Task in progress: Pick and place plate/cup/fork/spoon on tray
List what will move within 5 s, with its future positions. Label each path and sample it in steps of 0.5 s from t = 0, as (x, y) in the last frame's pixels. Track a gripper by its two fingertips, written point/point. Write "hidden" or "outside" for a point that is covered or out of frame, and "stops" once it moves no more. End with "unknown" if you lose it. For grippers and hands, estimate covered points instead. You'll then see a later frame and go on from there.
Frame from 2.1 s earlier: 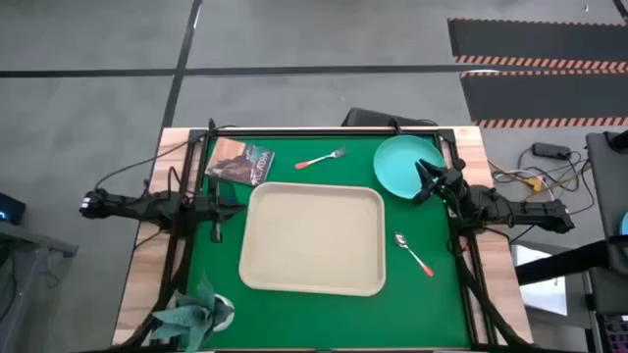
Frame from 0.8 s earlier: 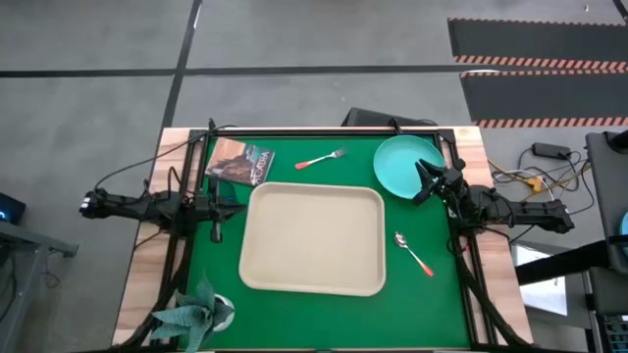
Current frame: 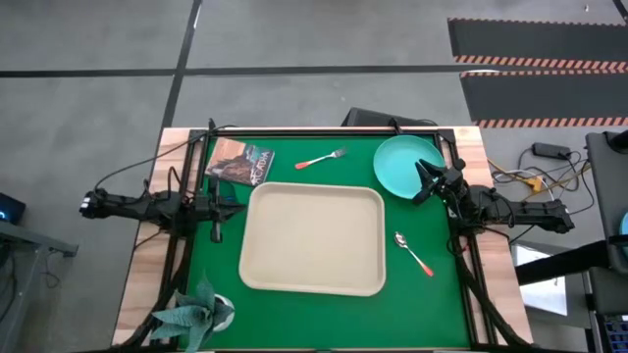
robot's left gripper: (246, 207)/(246, 207) (246, 207)/(246, 207) (246, 207)/(246, 207) (246, 207)/(246, 207) (246, 207)/(246, 207) (238, 197)/(238, 197) (229, 179)/(229, 179) (224, 170)/(224, 170) stops
robot's right gripper: (413, 165)/(416, 163) (413, 165)/(416, 163) (413, 165)/(416, 163) (411, 166)/(414, 164) (412, 166)/(414, 164) (411, 162)/(412, 160) (390, 153)/(392, 150) (373, 156)/(376, 154) (354, 169)/(357, 167) (362, 162)/(364, 160) (370, 156)/(378, 152)

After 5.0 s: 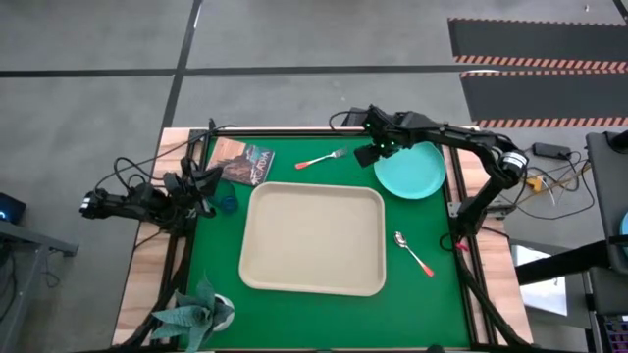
teal plate: (409, 167) (409, 167) (409, 167) (411, 165) (402, 160) (385, 153) (354, 162) (324, 191) (312, 208) (308, 216) (304, 223)
robot's right gripper: (370, 156)/(378, 152) (370, 166)/(381, 161) (372, 172)/(382, 167) (376, 171)/(379, 169) (382, 171)/(383, 171) (367, 162)/(367, 162) (342, 187)/(342, 187) (321, 230)/(321, 230) (310, 252)/(310, 252) (305, 253)/(305, 253) (312, 260)/(312, 260)

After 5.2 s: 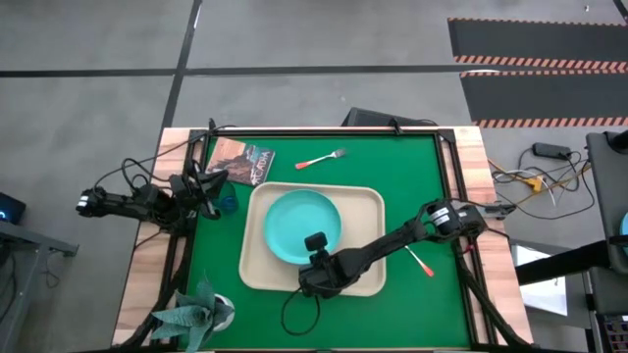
robot's right gripper: (313, 261)/(313, 261) (317, 261)/(317, 261) (317, 263)/(317, 263) (318, 265)/(318, 265) (318, 265)/(317, 264) (319, 267)/(317, 263) (321, 271)/(320, 265) (311, 273)/(310, 270) (302, 270)/(301, 269) (282, 241)/(282, 239) (294, 226)/(294, 224)

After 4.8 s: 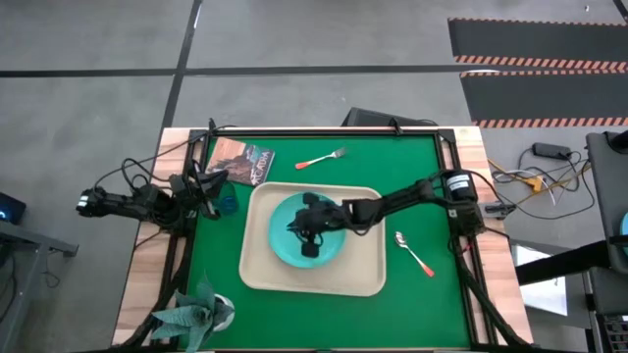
robot's left gripper: (230, 173)/(230, 173) (230, 173)/(230, 173) (230, 173)/(230, 173) (230, 173)/(230, 173) (230, 173)/(230, 173) (234, 176)/(234, 176) (242, 184)/(242, 184) (259, 183)/(259, 183) (276, 191)/(276, 191) (238, 209)/(238, 209) (237, 215)/(237, 215)
robot's right gripper: (287, 228)/(287, 226) (297, 227)/(298, 226) (303, 226)/(303, 224) (308, 230)/(308, 228) (304, 238)/(304, 237) (305, 236)/(305, 234) (318, 216)/(318, 214) (331, 198)/(331, 196) (346, 185)/(346, 183) (366, 190)/(366, 188) (365, 189)/(365, 187)

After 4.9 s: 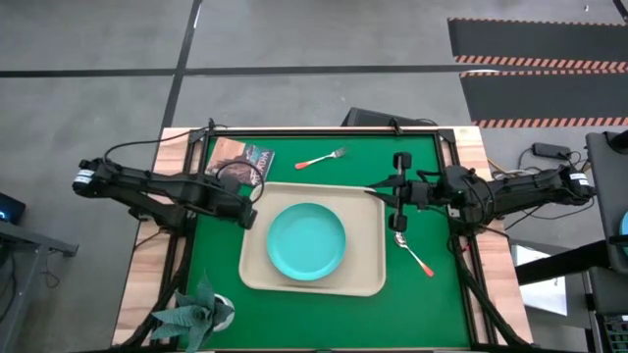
robot's left gripper: (239, 213)/(239, 213) (233, 216)/(236, 217) (226, 202)/(233, 206) (225, 196)/(233, 201) (226, 194)/(233, 199) (222, 194)/(228, 199) (225, 194)/(231, 200) (228, 201)/(234, 207) (227, 204)/(234, 209) (227, 206)/(230, 209) (234, 205)/(234, 205)

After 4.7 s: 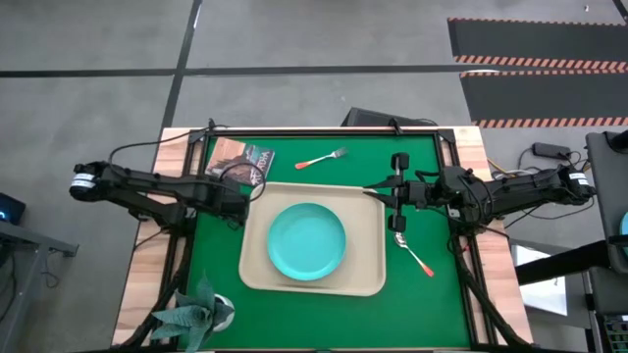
robot's left gripper: (229, 207)/(229, 207) (239, 196)/(239, 196) (260, 194)/(260, 194) (266, 205)/(266, 205) (275, 208)/(275, 208) (284, 210)/(284, 210) (281, 209)/(281, 209) (277, 203)/(277, 203) (276, 207)/(276, 207) (276, 206)/(277, 209) (270, 200)/(271, 204)

